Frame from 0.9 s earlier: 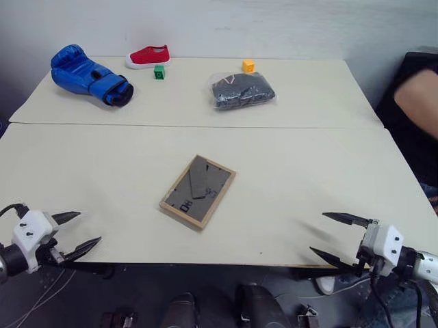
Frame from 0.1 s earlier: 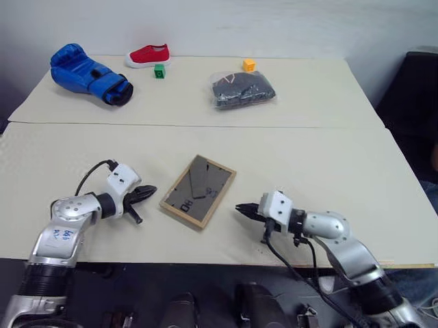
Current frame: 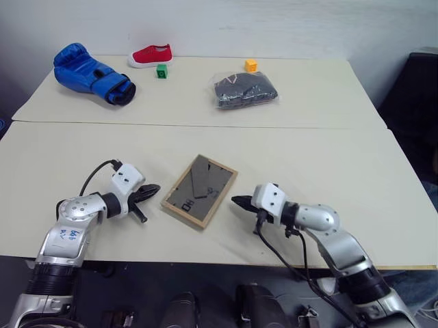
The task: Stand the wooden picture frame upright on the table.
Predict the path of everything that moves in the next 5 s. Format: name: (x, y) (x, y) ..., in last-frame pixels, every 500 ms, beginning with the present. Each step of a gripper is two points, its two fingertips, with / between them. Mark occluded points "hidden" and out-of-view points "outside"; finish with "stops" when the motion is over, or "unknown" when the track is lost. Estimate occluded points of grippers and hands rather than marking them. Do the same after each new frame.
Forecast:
wooden picture frame: (198, 191) (206, 189) (213, 188) (213, 187) (213, 186) (212, 185) (213, 179) (214, 180) (214, 182) (213, 179) (208, 183)
left gripper: (159, 187)/(160, 188) (180, 187)/(181, 189) (179, 195)/(180, 197) (194, 195)/(193, 199) (208, 195)/(205, 200) (215, 200)/(211, 203) (211, 201)/(207, 205) (212, 205)/(209, 209) (209, 207)/(207, 211) (211, 202)/(207, 206) (204, 198)/(200, 203)
right gripper: (231, 198)/(231, 200) (231, 190)/(231, 191) (246, 187)/(246, 189) (242, 192)/(242, 194) (237, 198)/(237, 200) (236, 196)/(235, 203) (239, 164)/(234, 192) (210, 149)/(207, 186) (207, 154)/(212, 201) (240, 124)/(231, 169) (244, 142)/(242, 174)

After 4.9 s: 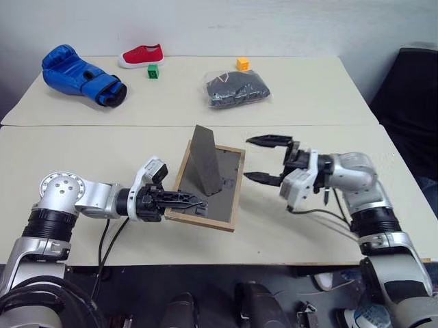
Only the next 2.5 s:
wooden picture frame: (207, 184) (211, 180) (214, 177) (253, 118) (256, 128) (261, 135)
left gripper: (205, 201)/(201, 204) (201, 188)/(196, 197) (183, 174)/(178, 185) (131, 160)/(146, 182) (138, 161)/(152, 187) (143, 163)/(157, 191)
right gripper: (246, 141)/(243, 174) (237, 149)/(237, 171) (231, 154)/(233, 167) (252, 141)/(246, 150) (255, 151)/(248, 157) (257, 158)/(250, 163)

